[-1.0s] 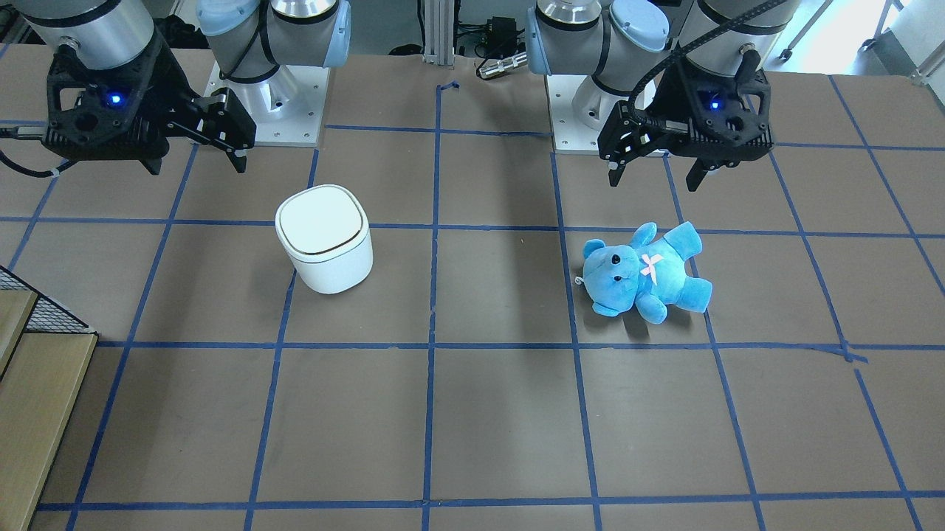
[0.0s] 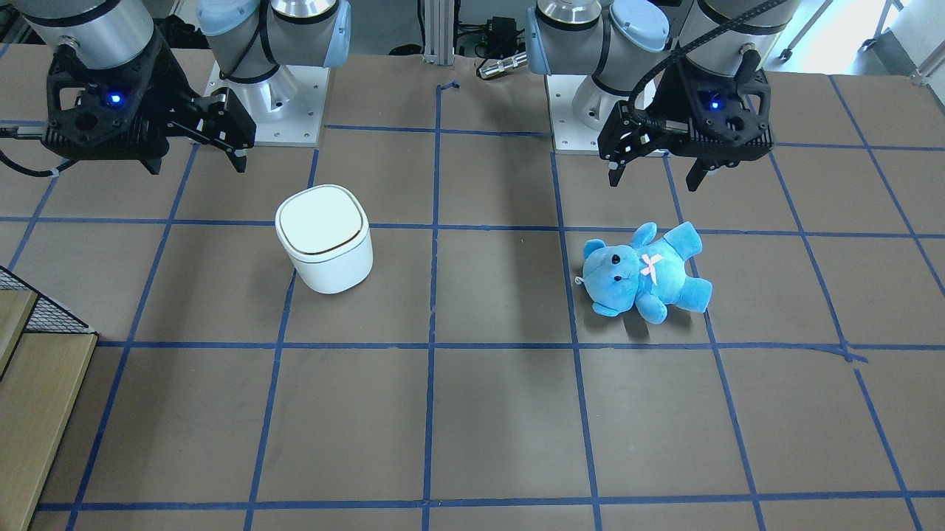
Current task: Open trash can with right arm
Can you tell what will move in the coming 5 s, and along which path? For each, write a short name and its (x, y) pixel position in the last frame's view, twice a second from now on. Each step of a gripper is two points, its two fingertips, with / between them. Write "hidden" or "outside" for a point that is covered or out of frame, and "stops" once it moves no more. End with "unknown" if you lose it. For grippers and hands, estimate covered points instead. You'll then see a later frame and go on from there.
robot's right gripper: (240, 168)/(161, 169) (241, 168)/(161, 169) (242, 168)/(163, 169) (259, 165)/(183, 163) (303, 162)/(252, 157) (304, 156)/(304, 156) (313, 160)/(313, 160) (312, 178)/(312, 178) (310, 195)/(310, 195) stops

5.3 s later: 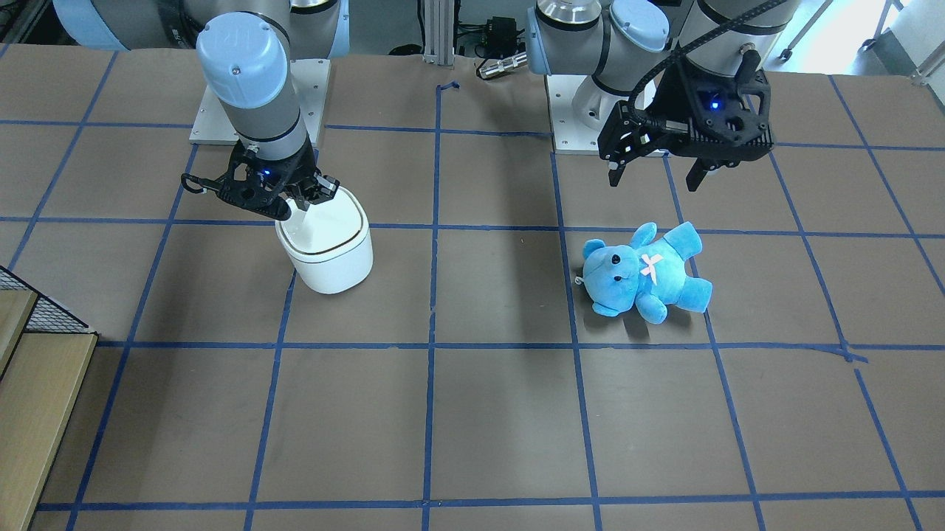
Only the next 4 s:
robot's right gripper: (305, 205)/(305, 205) (307, 210)/(306, 210) (306, 215)/(306, 215) (289, 186)/(289, 186) (263, 155)/(262, 154) (234, 162)/(191, 159) (224, 173)/(138, 178) (245, 178)/(162, 187) (249, 175)/(168, 184)

